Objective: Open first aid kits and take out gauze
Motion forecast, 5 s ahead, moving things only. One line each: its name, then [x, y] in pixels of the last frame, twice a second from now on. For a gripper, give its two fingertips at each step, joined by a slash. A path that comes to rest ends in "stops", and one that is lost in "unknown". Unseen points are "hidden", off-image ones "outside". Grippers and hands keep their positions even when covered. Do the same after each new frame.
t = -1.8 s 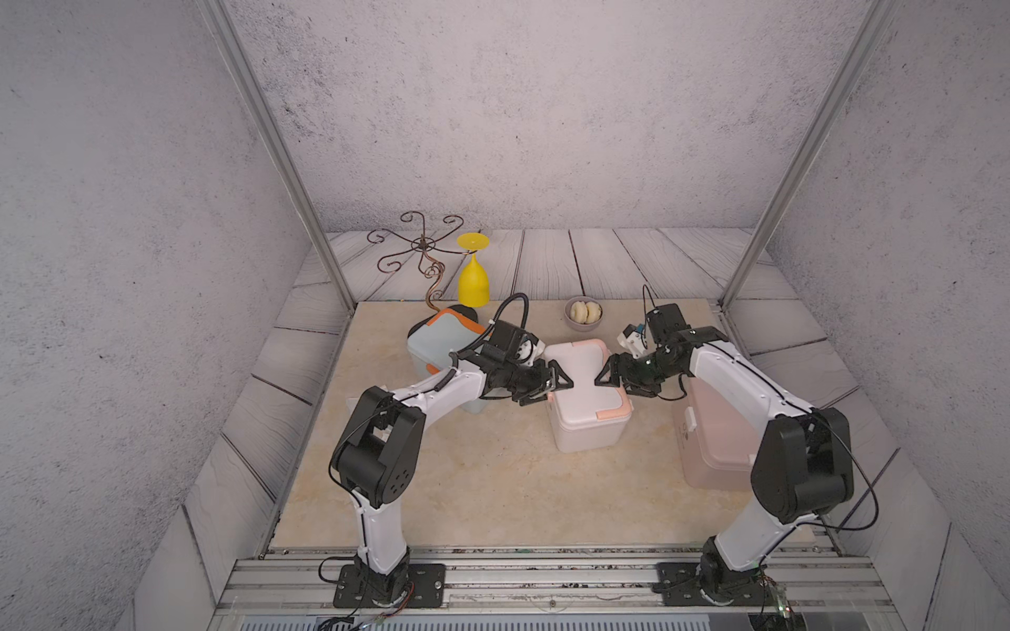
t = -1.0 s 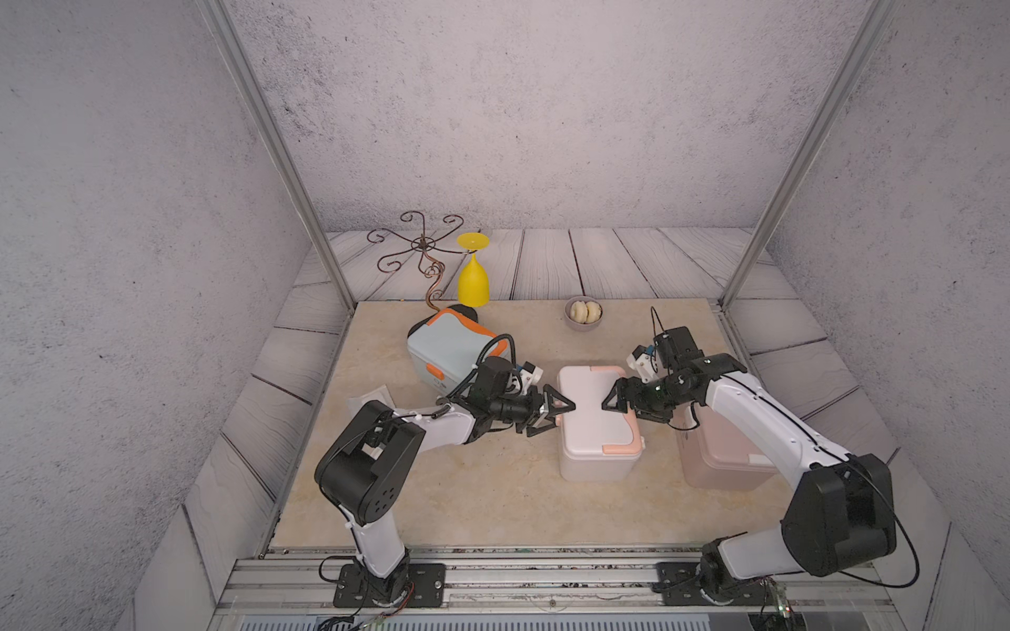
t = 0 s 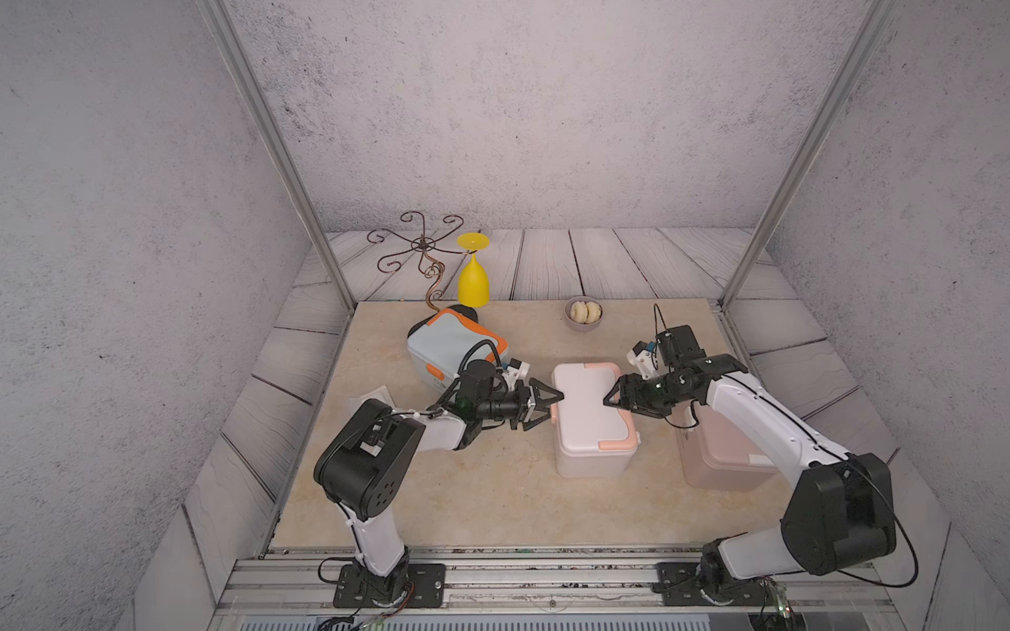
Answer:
robot's left gripper: [555, 412]/[564, 396] [553, 414]/[562, 402] [547, 421]/[559, 407] [540, 424]/[554, 411] [543, 423]/[561, 405] [551, 418]/[559, 404] [543, 424]/[552, 410] [539, 422]/[548, 413] [529, 430]/[544, 418] [512, 425]/[542, 417] [518, 416]/[553, 420]

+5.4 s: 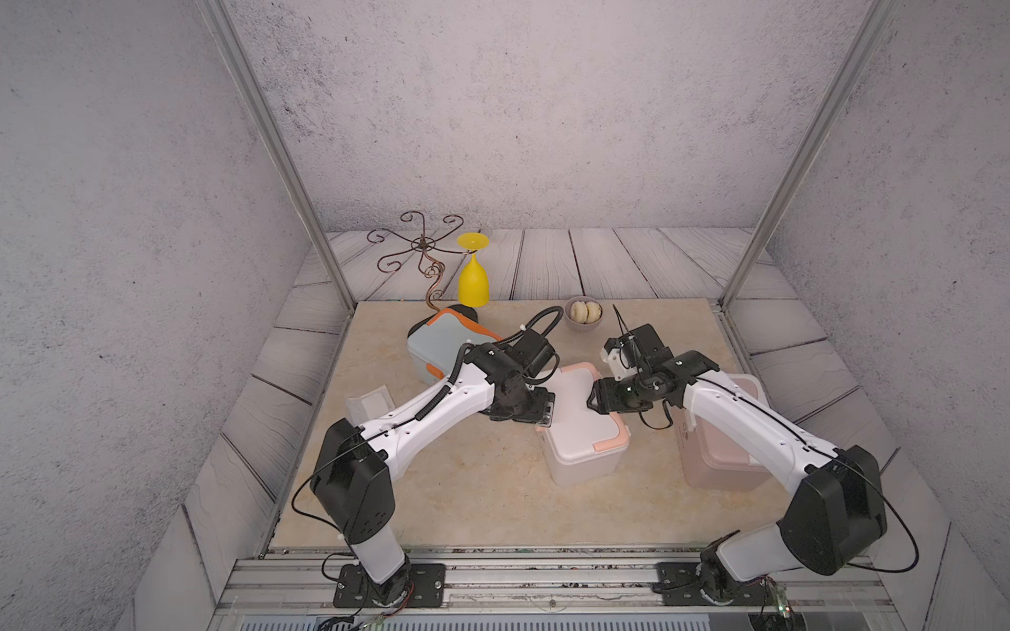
white first aid kit with pink handle: [582, 423] [578, 422] [573, 424] [555, 437] [556, 437] [556, 437] [560, 437] [570, 435] [574, 433] [574, 428] [579, 426]
robot's left gripper: [514, 416]/[547, 420] [491, 435]/[525, 439] [514, 414]/[542, 403] [510, 414]/[537, 401] [511, 440]/[537, 425] [513, 438]/[539, 424] [516, 435]/[542, 420] [528, 427]/[551, 411] [537, 421]/[559, 403] [554, 401]/[575, 383] [583, 385]/[605, 368]
robot's right gripper: [589, 410]/[613, 409] [586, 407]/[609, 406] [583, 407]/[603, 407] [574, 428]/[592, 431] [574, 429]/[592, 431] [574, 429]/[592, 431] [575, 429]/[593, 432] [577, 428]/[603, 435] [587, 412]/[610, 428] [594, 408]/[615, 424] [621, 394]/[652, 400]

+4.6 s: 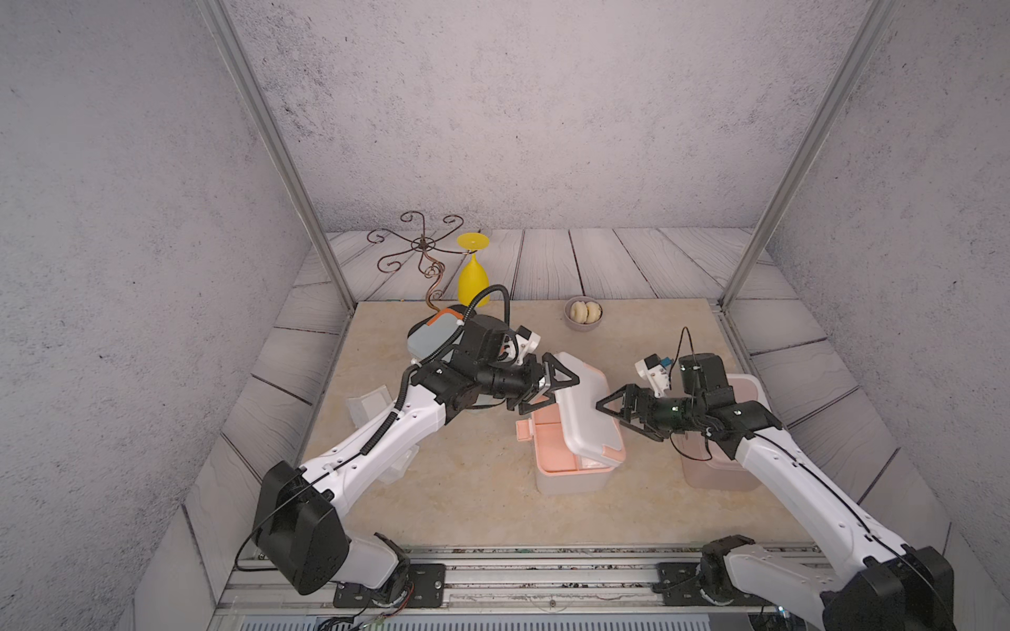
white first aid kit with pink handle: [574, 428] [579, 426] [580, 426] [581, 426] [586, 427] [590, 428] [596, 426] [582, 429] [579, 432] [581, 434] [589, 429]
pink divided tray: [571, 428] [571, 428] [571, 428] [572, 428] [576, 429] [576, 429] [569, 428] [549, 431] [543, 435] [543, 437] [552, 429]
white gauze packet: hidden [584, 405] [584, 405] [584, 405] [585, 405] [583, 405] [579, 405] [563, 410] [559, 415] [559, 415] [546, 395]
white gauze packet: [592, 446] [592, 446] [592, 446] [593, 446] [598, 445] [599, 446] [589, 448] [570, 451] [563, 456] [565, 457] [569, 447]
robot's left gripper: [558, 398]/[579, 381] [587, 384]/[609, 368] [610, 382]/[634, 366] [610, 382]/[634, 366] [590, 387]/[614, 372] [543, 422]/[570, 410] [524, 437]/[553, 428] [544, 407]/[571, 405] [540, 414]/[558, 415] [544, 417]/[552, 418] [551, 404]/[551, 404]
robot's right gripper: [598, 406]/[620, 421] [622, 396]/[655, 400] [622, 410]/[654, 403] [604, 421]/[637, 406] [613, 412]/[637, 401] [631, 404]/[643, 400] [655, 409]/[666, 408] [651, 418]/[661, 419] [653, 422]/[661, 422] [660, 426]/[666, 426] [674, 422]/[679, 422]

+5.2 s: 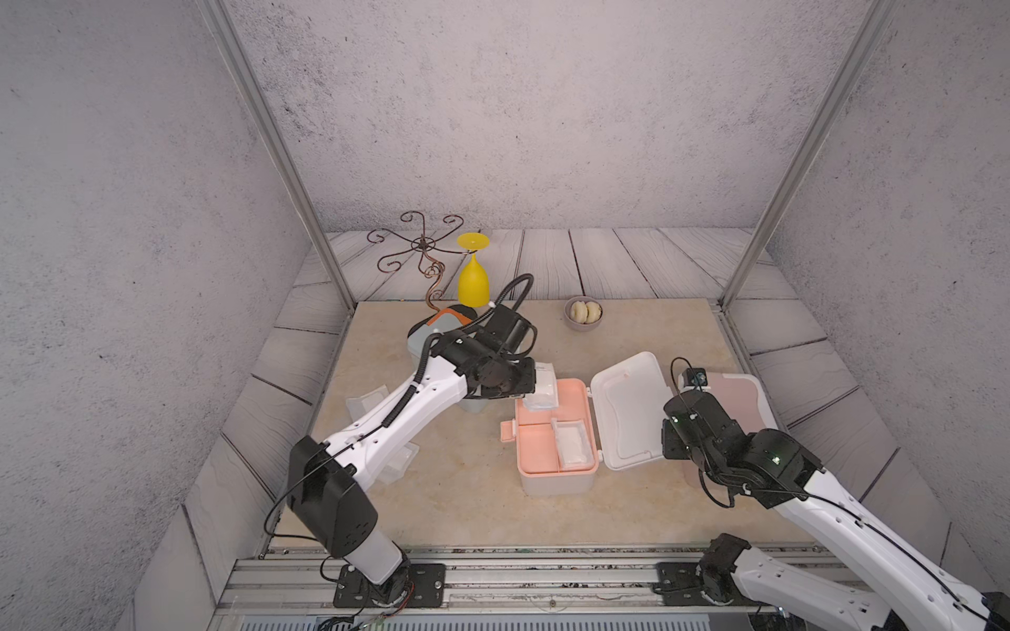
white gauze packet: [541, 386] [470, 388] [408, 397] [401, 409] stops
white gauze packet: [571, 443] [573, 443] [570, 443] [568, 443] [568, 443] [568, 444] [558, 441] [502, 422] [446, 403] [423, 416] [423, 443]
robot's left gripper: [526, 388]/[527, 388] [433, 389]/[434, 388] [393, 402]/[394, 401] [385, 411]/[397, 400] [429, 394]/[453, 382] [534, 430]/[561, 430] [546, 439]/[564, 441] [554, 439]/[554, 439] [458, 386]/[459, 386] [396, 424]/[397, 424] [412, 444]/[413, 444]

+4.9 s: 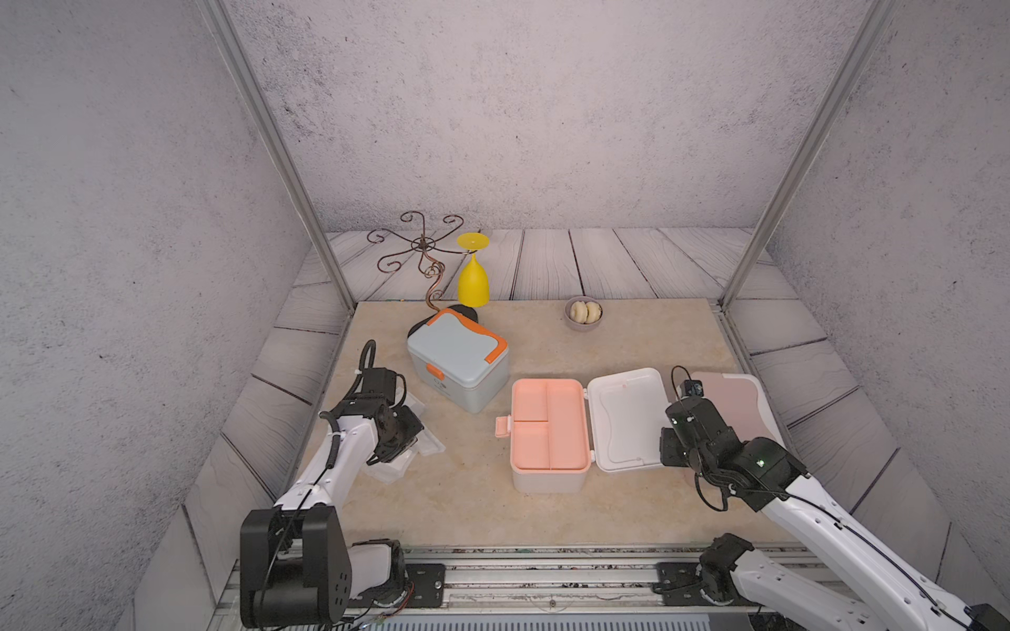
pink divided tray: [549, 424] [549, 424] [549, 424] [551, 424] [552, 424] [552, 422] [550, 416] [545, 413] [531, 356] [510, 365] [537, 405]
robot's left gripper: [411, 441]/[412, 441] [403, 434]/[436, 415] [514, 429]/[545, 430] [538, 443]/[562, 447] [550, 444]/[552, 445] [548, 440]/[549, 440] [548, 434]/[550, 434] [544, 430]/[545, 430] [529, 378]/[531, 378] [499, 386]/[500, 386] [540, 421]/[541, 422]
robot's right gripper: [673, 435]/[675, 435] [672, 434]/[675, 434] [666, 432]/[677, 433] [660, 433]/[677, 434] [660, 432]/[677, 434] [658, 430]/[684, 436] [649, 433]/[674, 441] [646, 432]/[677, 443] [643, 423]/[681, 435] stops

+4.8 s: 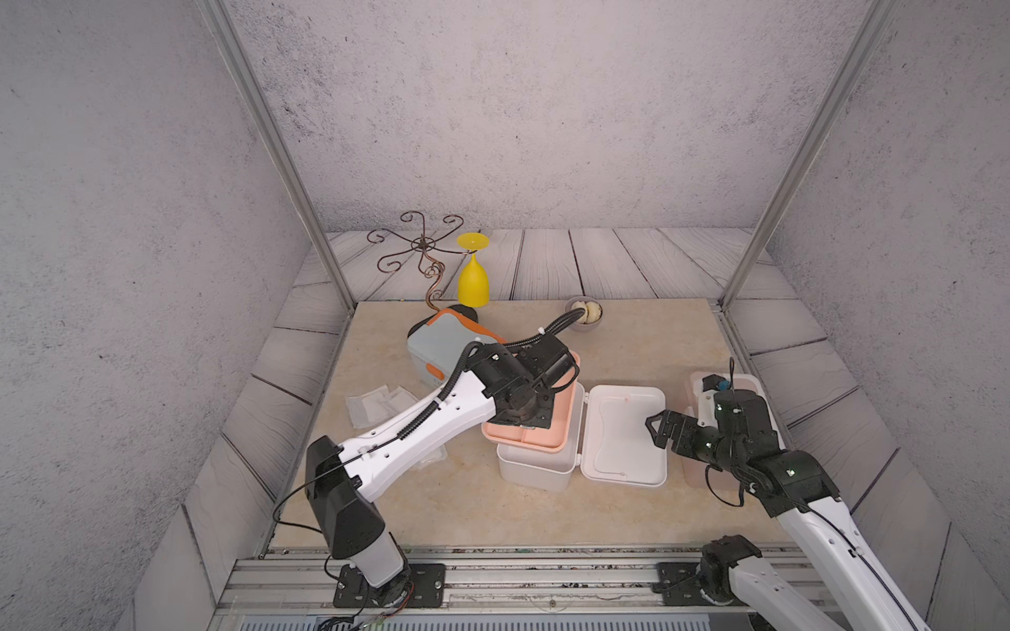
pink divided tray: [533, 399] [541, 414] [544, 421] [540, 422] [537, 422] [536, 422] [535, 421] [549, 422] [563, 423] [568, 424] hidden
robot's left gripper: [529, 415]/[530, 416] [543, 428]/[544, 429] [542, 436]/[543, 436] [535, 436]/[536, 437] [535, 441]/[537, 442] [504, 418]/[547, 421] [491, 440]/[528, 431] [510, 444]/[543, 432] [532, 449]/[565, 441] [524, 443]/[555, 435] [486, 430]/[515, 417]
robot's right gripper: [648, 421]/[687, 433] [650, 421]/[689, 434] [650, 422]/[689, 435] [650, 423]/[688, 436] [649, 423]/[688, 437] [631, 425]/[663, 439] [618, 417]/[643, 432] [618, 398]/[640, 413] [618, 384]/[637, 400] [601, 385]/[619, 400] [579, 388]/[598, 400]

